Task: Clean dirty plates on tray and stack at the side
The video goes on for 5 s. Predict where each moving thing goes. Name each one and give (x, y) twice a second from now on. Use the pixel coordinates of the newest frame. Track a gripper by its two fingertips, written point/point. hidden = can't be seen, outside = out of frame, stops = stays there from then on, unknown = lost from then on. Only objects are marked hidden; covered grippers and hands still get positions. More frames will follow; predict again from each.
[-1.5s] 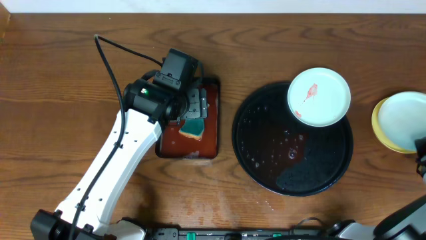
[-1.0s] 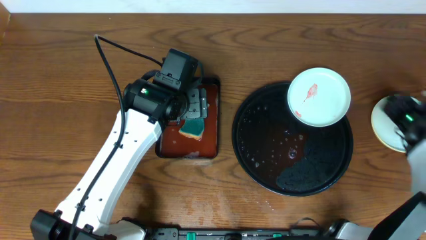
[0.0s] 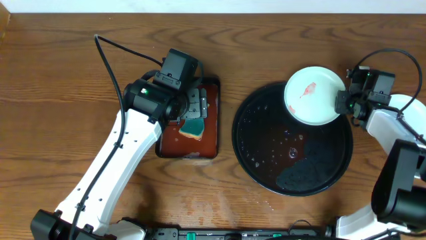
pale green plate with red smear: (315, 95) (304, 113) (293, 130) (287, 140) (287, 140) (287, 140) (287, 140) (287, 140) (285, 140) (284, 139) (281, 139)
green and yellow sponge: (194, 121) (194, 121) (194, 121) (193, 122) (193, 123) (192, 124) (192, 125) (192, 124) (192, 125) (193, 122) (227, 112)
robot's left gripper: (172, 104)/(201, 103) (172, 104)/(201, 103) (172, 104)/(201, 103) (173, 107)/(201, 106) (194, 121)/(196, 121) (187, 120)/(199, 120) (194, 119)/(195, 119) (186, 116)/(197, 116) (187, 122)/(198, 123) (191, 123)/(192, 124) (233, 107)/(234, 108)
robot's right gripper: (345, 96)/(345, 96) (323, 125)/(323, 125) (316, 138)/(319, 138) (305, 124)/(317, 125) (304, 135)/(315, 136) (316, 135)/(325, 137) (318, 143)/(328, 146) (308, 148)/(320, 152) (308, 147)/(317, 150) (308, 144)/(319, 146) (306, 148)/(310, 149)

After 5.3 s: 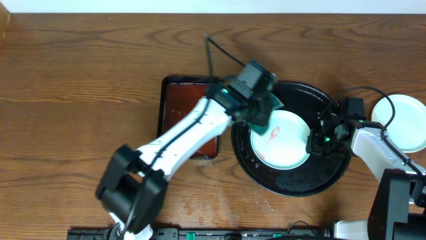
pale green plate with red smear: (281, 139) (278, 141) (276, 141) (276, 141) (275, 141) (274, 141) (274, 142) (274, 144) (274, 144) (274, 144) (276, 140)
green and yellow sponge: (265, 115) (275, 142) (262, 133) (288, 137) (278, 138) (258, 131) (263, 141) (269, 152) (258, 141) (221, 120) (189, 117)
robot's left gripper: (267, 113)/(268, 114) (275, 139)/(276, 140) (253, 127)/(254, 128) (290, 136)/(291, 136) (271, 134)/(272, 135) (254, 126)/(255, 126) (279, 140)/(280, 141) (271, 153)/(272, 154) (269, 151)/(271, 152) (209, 99)/(211, 99) (185, 120)/(189, 120)

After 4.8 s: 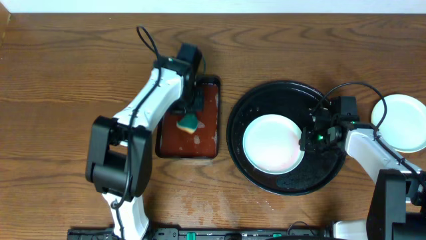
pale green plate with red smear: (274, 144) (280, 134) (284, 125) (278, 117) (275, 113) (277, 111) (281, 108) (285, 107) (331, 104) (398, 103) (401, 123)
green and yellow sponge: (190, 115) (188, 120) (186, 123) stops
robot's left gripper: (189, 113)/(190, 113) (179, 115)/(193, 115) (166, 102)/(194, 101) stops
robot's right gripper: (301, 142)/(301, 142) (317, 128)/(317, 128) (315, 122)/(315, 122) (304, 110)/(304, 110) (294, 108)/(294, 108) (298, 106)/(298, 106) (302, 105)/(302, 105) (305, 115)/(305, 115) (366, 96)/(366, 96) outside (424, 107)/outside

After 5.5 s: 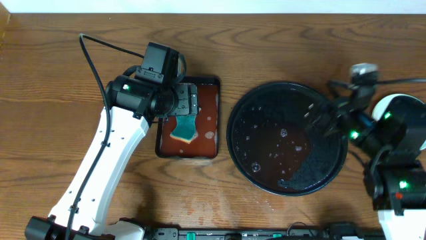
robot's left gripper: (164, 102)/(195, 101) (164, 102)/(195, 101) (164, 102)/(195, 101) (164, 102)/(195, 101) (164, 102)/(195, 101) (141, 86)/(174, 83) (105, 128)/(135, 120) (109, 142)/(136, 134) stops
robot's right gripper: (296, 91)/(327, 83) (292, 105)/(329, 88) (300, 139)/(337, 127) (295, 143)/(330, 133) stops

